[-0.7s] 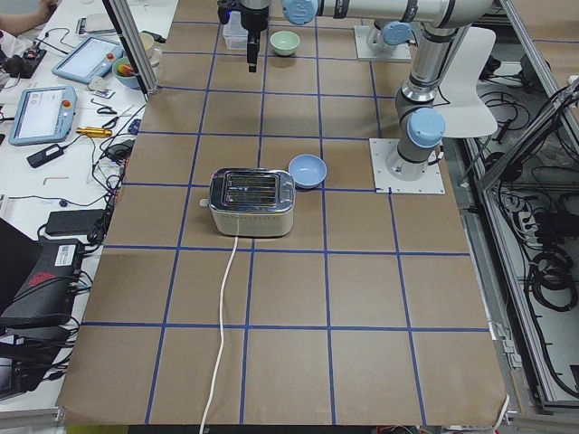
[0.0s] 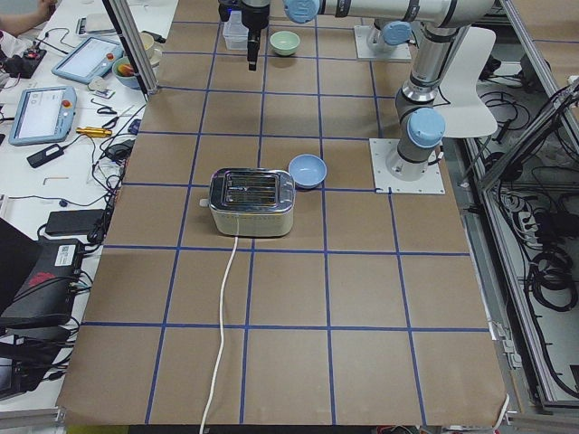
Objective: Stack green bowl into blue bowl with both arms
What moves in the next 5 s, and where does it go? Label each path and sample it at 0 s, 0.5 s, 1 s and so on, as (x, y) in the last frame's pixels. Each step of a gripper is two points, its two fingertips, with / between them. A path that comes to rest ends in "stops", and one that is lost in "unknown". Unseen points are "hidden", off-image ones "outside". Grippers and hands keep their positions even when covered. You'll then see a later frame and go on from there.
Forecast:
blue bowl: (308, 171) (308, 171) (308, 171) (308, 171) (308, 171) (308, 171) (308, 171) (308, 171) (308, 171) (297, 144) (287, 119)
left gripper: (252, 71)/(252, 66) (255, 70)/(255, 66) (257, 70)/(258, 65) (266, 84)/(266, 79) (276, 99)/(275, 94) (286, 115)/(284, 110) (301, 143)/(299, 137) (311, 161)/(309, 156) (310, 160)/(309, 157) (297, 133)/(297, 130) (285, 108)/(285, 105)

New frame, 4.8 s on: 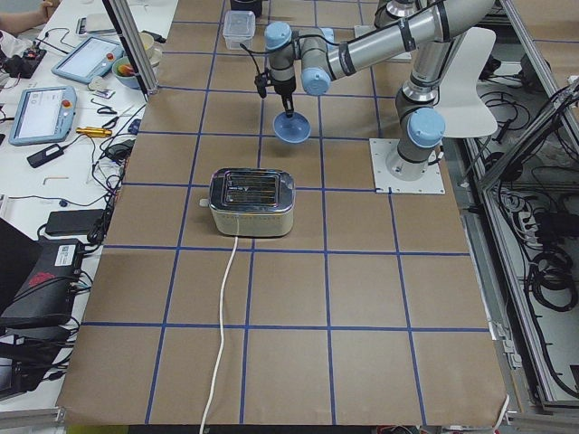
blue bowl: (291, 128) (282, 108) (273, 88) (269, 85) stops
green bowl: (284, 42) hidden hidden hidden hidden (284, 42) (271, 46) (256, 50) (261, 64) (265, 78) (266, 81)
left gripper: (289, 117)/(289, 114) (281, 97)/(281, 94) (272, 77)/(272, 74) (268, 74)/(268, 72) (262, 79)/(262, 76) (253, 84)/(252, 80) (258, 80)/(258, 76) (266, 75)/(267, 71) stops
right gripper: outside outside outside outside outside outside outside (261, 42)/(261, 40) (263, 55)/(263, 52) (265, 68)/(265, 65) (266, 64)/(266, 61)

